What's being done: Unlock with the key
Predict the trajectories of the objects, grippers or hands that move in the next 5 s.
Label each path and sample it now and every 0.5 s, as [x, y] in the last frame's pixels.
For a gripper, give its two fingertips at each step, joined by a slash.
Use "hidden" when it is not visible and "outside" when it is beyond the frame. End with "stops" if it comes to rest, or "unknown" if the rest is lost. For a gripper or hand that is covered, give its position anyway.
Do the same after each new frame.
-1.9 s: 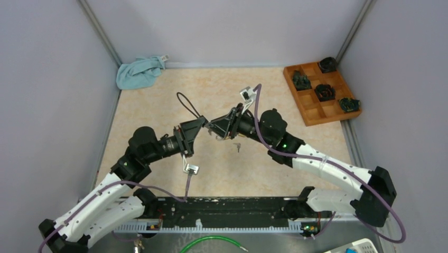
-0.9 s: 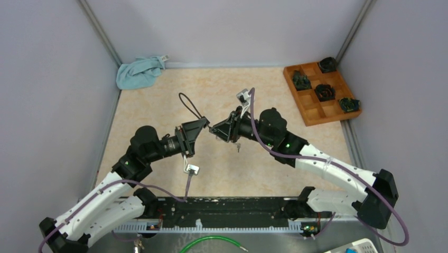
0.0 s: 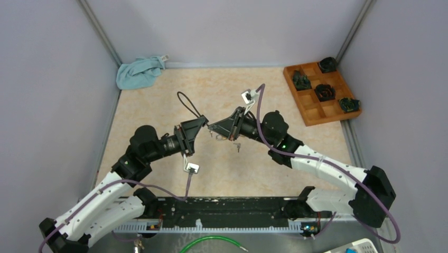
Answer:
black cable lock: [193, 108] [192, 107] [191, 106] [191, 107] [190, 108] [189, 107] [187, 107] [188, 117] [187, 130] [183, 133] [182, 132]
small cable lock keys: [211, 130] [211, 129] [211, 127] [210, 129] [209, 129] hidden hidden hidden hidden [208, 140] [208, 140]
robot's left gripper: [204, 119]/[203, 121] [205, 118]/[204, 120] [204, 117]/[203, 119] [202, 118]/[201, 119] [202, 118]/[201, 120] [202, 119]/[200, 122] [201, 117]/[199, 120] [200, 109]/[199, 125] [206, 124]/[202, 136] [202, 128]/[201, 133] [201, 125]/[200, 131]
robot's right gripper: [209, 125]/[209, 125] [210, 124]/[210, 124] [210, 122]/[210, 122] [220, 122]/[222, 119] [212, 127]/[217, 121] [201, 132]/[210, 121] [198, 120]/[202, 117] [203, 123]/[205, 120] [203, 138]/[204, 135] [199, 141]/[202, 133] [216, 135]/[219, 130]

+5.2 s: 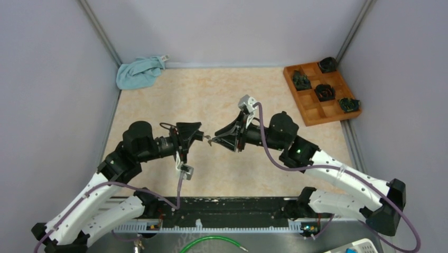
robot's left gripper: [201, 125]/[200, 131] [201, 126]/[200, 132] [200, 124]/[199, 131] [199, 122]/[198, 128] [197, 120]/[197, 127] [197, 118]/[196, 122] [201, 121]/[200, 122] [201, 122]/[201, 123] [205, 125]/[204, 127] stops
robot's right gripper: [212, 138]/[215, 133] [208, 139]/[209, 137] [208, 136]/[208, 136] [205, 132]/[205, 132] [201, 130]/[201, 130] [201, 130]/[201, 130] [205, 132]/[205, 132] [204, 133]/[204, 134] [212, 129]/[216, 127] [208, 135]/[216, 120] [201, 139]/[206, 125]

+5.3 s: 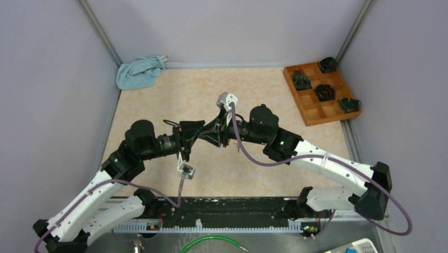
black cable lock: [185, 129] [195, 116] [195, 121] [195, 120] [195, 119] [197, 119] [199, 119] [201, 119] [203, 117] [205, 116] [197, 123]
robot's left gripper: [205, 123]/[204, 128] [202, 118]/[200, 130] [202, 126]/[201, 129] [201, 125]/[201, 126] [201, 122]/[201, 125] [201, 124]/[201, 124] [198, 127]/[198, 127] [197, 123]/[197, 123] [200, 122]/[197, 138] [195, 123]/[192, 145] [194, 122]/[192, 144]
robot's right gripper: [197, 134]/[200, 130] [207, 121]/[209, 119] [208, 125]/[209, 123] [208, 125]/[209, 123] [208, 126]/[209, 124] [207, 128]/[208, 126] [203, 132]/[204, 130] [218, 138]/[220, 136] [217, 128]/[219, 126] [225, 112]/[228, 111] [201, 129]/[203, 128]

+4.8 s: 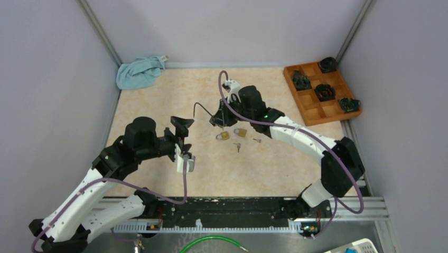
black cable lock: [206, 115] [185, 136] [181, 143] stops
small cable lock keys: [221, 127] [203, 147] [208, 155] stops
silver keys on a ring: [237, 147] [237, 147] [237, 147] [237, 147] [237, 147] [237, 147] [236, 146] [231, 144] [218, 145] stops
robot's left gripper: [194, 122]/[192, 144] [193, 121]/[192, 143] [195, 116]/[195, 139] [197, 111]/[201, 133] [188, 107]/[195, 128] [188, 110]/[194, 131] [186, 114]/[192, 136] [191, 131]/[194, 152] [206, 135]/[209, 154] [209, 143]/[210, 160] [210, 142]/[212, 155]
robot's right gripper: [211, 120]/[213, 119] [195, 140]/[196, 140] [205, 131]/[217, 128] [235, 135]/[244, 134] [237, 145]/[244, 144] [237, 145]/[241, 145] [238, 143]/[238, 143] [231, 140]/[231, 140] [220, 140]/[220, 140] stops

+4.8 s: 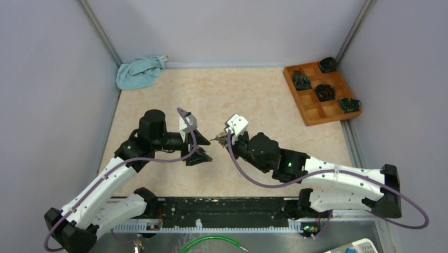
silver keys on a ring: [218, 141] [215, 144] [212, 145] [210, 147] [208, 153] [209, 154] [208, 153] [208, 152] [208, 152] [209, 151] [217, 151]
robot's left gripper: [210, 144]/[212, 158] [210, 145]/[210, 151] [209, 148]/[209, 148] [207, 147]/[207, 147] [205, 153]/[205, 153] [205, 153]/[205, 153] [205, 152]/[205, 152] [205, 151]/[205, 151] [206, 150]/[206, 150] [206, 148]/[206, 148] [206, 135]/[205, 150]
robot's right gripper: [220, 137]/[220, 137] [215, 142]/[215, 141] [214, 144]/[215, 143] [217, 142]/[226, 129] [212, 158]/[213, 148] [208, 153]/[208, 148] [208, 150]/[208, 148] [208, 150]/[209, 147] [209, 150]/[209, 149] [210, 148]/[210, 147] [217, 148]/[217, 148]

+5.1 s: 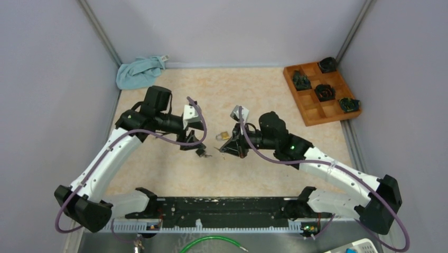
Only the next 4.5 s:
brass padlock: [223, 136] [223, 136] hidden hidden hidden hidden hidden [204, 126] stops
silver keys on a ring: [220, 152] [242, 146] [250, 147] [250, 148] [250, 148] [249, 148] [241, 144] [228, 137] [217, 135] [216, 134]
robot's left gripper: [206, 129]/[206, 146] [218, 118]/[220, 131] [225, 127]/[226, 140] [225, 130]/[226, 142] [227, 136]/[227, 142] [220, 129]/[217, 137] [210, 127]/[208, 134] [207, 127]/[206, 133] [208, 123]/[207, 130] [207, 122]/[206, 129]
robot's right gripper: [220, 148]/[220, 148] [248, 141]/[248, 141] [250, 145]/[251, 145] [251, 146]/[251, 145] [252, 146]/[252, 145] [251, 145]/[251, 145] [241, 141]/[241, 141] [229, 133]/[230, 133] [218, 133]/[218, 133] [216, 131]/[216, 130]

